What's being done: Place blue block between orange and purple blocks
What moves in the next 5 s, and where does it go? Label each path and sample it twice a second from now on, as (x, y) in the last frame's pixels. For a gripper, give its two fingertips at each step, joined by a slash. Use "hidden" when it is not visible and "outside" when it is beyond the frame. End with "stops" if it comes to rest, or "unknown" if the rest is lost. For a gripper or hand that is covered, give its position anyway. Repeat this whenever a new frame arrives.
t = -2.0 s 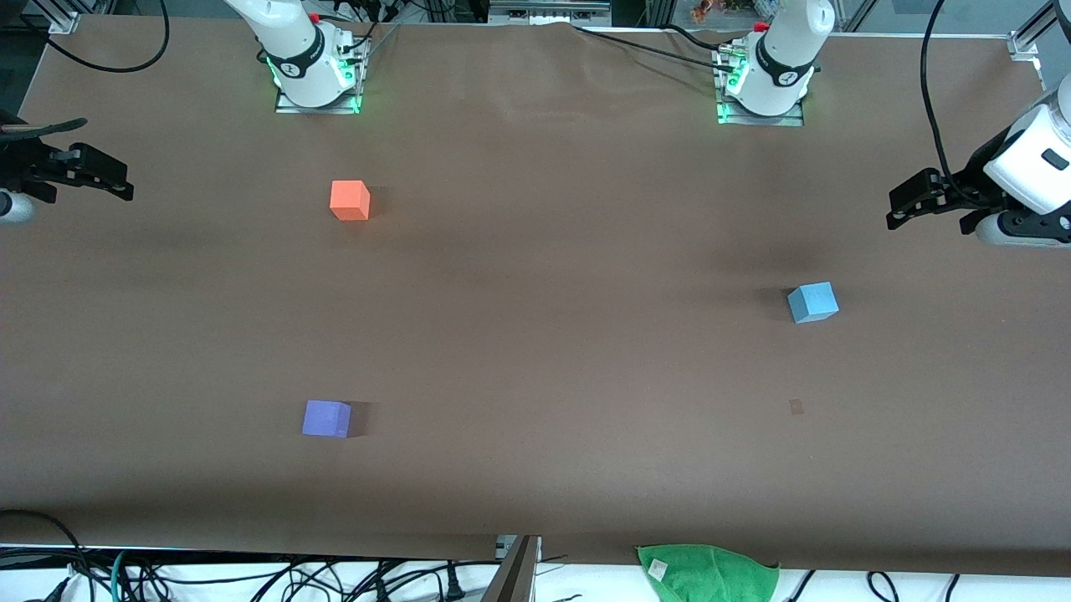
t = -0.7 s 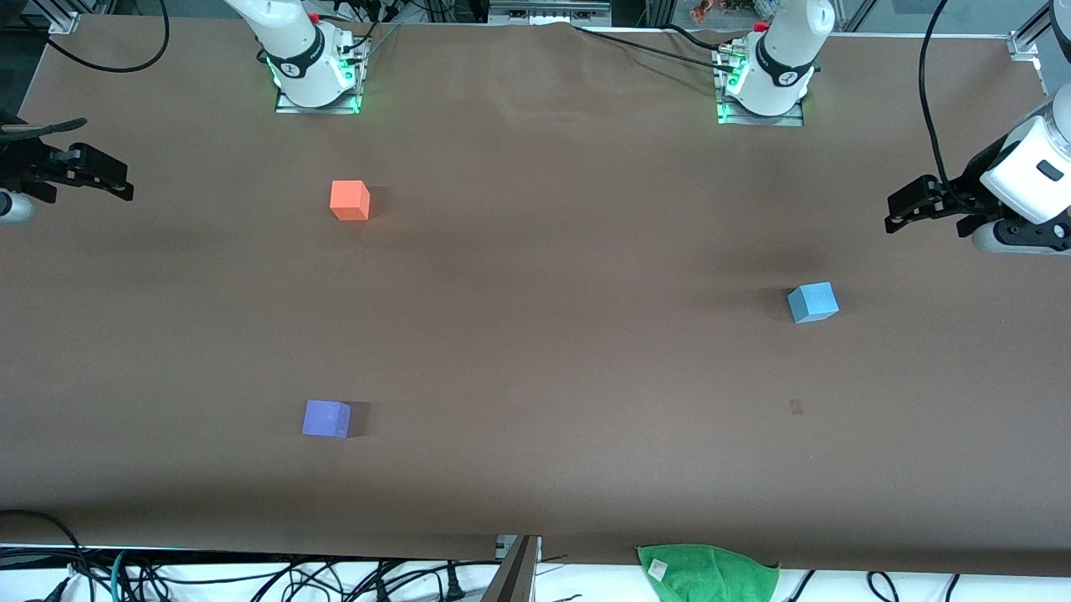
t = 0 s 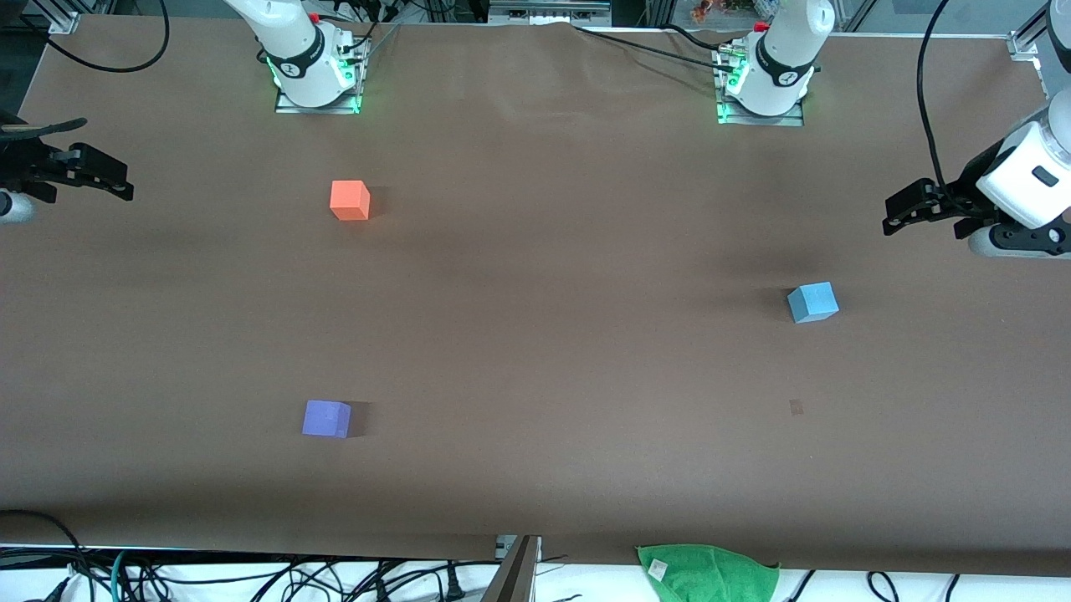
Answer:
robot's left gripper: (887, 229)/(953, 232) (882, 230)/(947, 233) (851, 291)/(903, 288) (820, 305)/(865, 300) (806, 308)/(848, 304) (797, 310)/(835, 305) (799, 299)/(825, 297) (723, 273)/(754, 275) (548, 244)/(579, 242) (479, 269)/(507, 265) (468, 274)/(494, 270)
robot's right gripper: (57, 196)/(128, 194) (56, 196)/(127, 194) (56, 196)/(127, 194) (57, 196)/(127, 194) (57, 196)/(127, 194) (56, 196)/(127, 194) (57, 197)/(127, 195) (60, 200)/(130, 198) (70, 208)/(138, 206) (82, 219)/(147, 217) (88, 228)/(153, 226)

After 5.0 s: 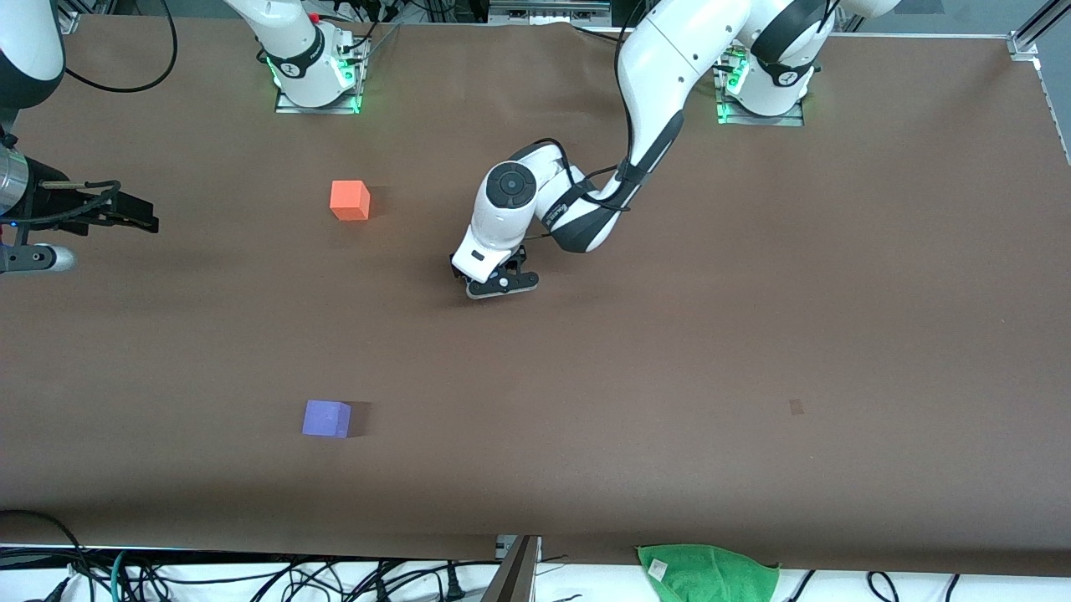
robot's left gripper: (468, 274)/(494, 270) (461, 278)/(501, 273) (473, 302)/(518, 294) (533, 304)/(582, 291) (662, 243)/(721, 234) (766, 201)/(829, 198) (862, 162)/(929, 155) (858, 214)/(919, 209) (863, 216)/(924, 211) (874, 218)/(935, 214) (868, 230)/(929, 226)
robot's right gripper: (89, 229)/(153, 227) (101, 244)/(164, 242) (131, 256)/(192, 251) (203, 272)/(260, 260) (310, 282)/(365, 265) (399, 282)/(449, 267) (443, 276)/(488, 265) (452, 273)/(495, 262) (454, 274)/(495, 262) (455, 277)/(496, 264) (465, 280)/(492, 271)

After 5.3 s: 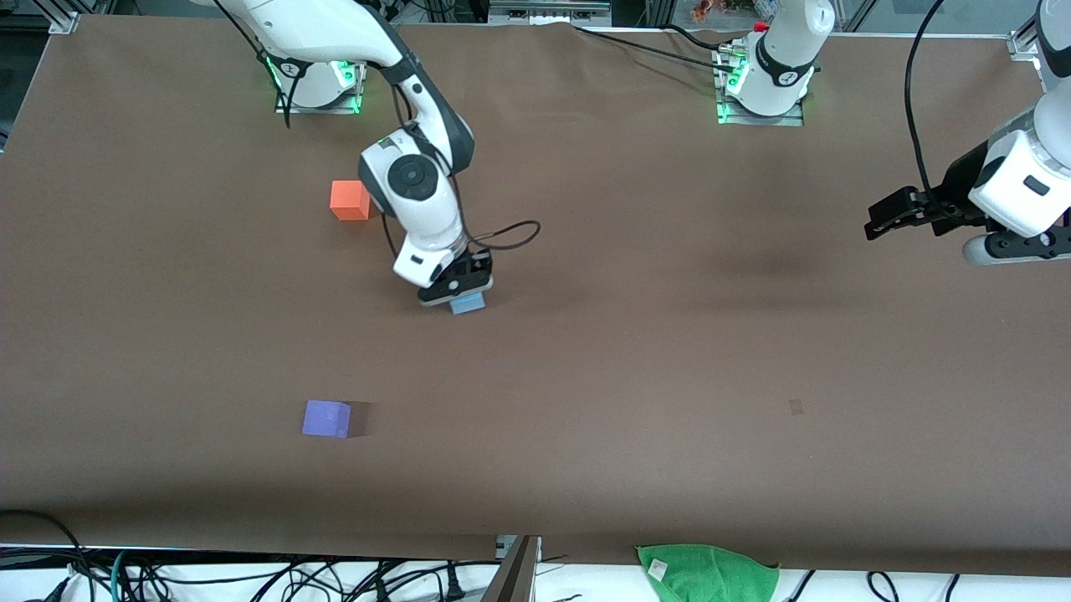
light blue block: (465, 293) (380, 313) (340, 318) stops
robot's right gripper: (449, 294)/(475, 287) (365, 316)/(395, 313) (319, 318)/(348, 319) (321, 312)/(348, 315) (321, 314)/(348, 317) (310, 314)/(354, 318) (257, 315)/(308, 313) (209, 286)/(267, 282) (140, 240)/(202, 237) (91, 201)/(160, 200) (94, 192)/(164, 191)

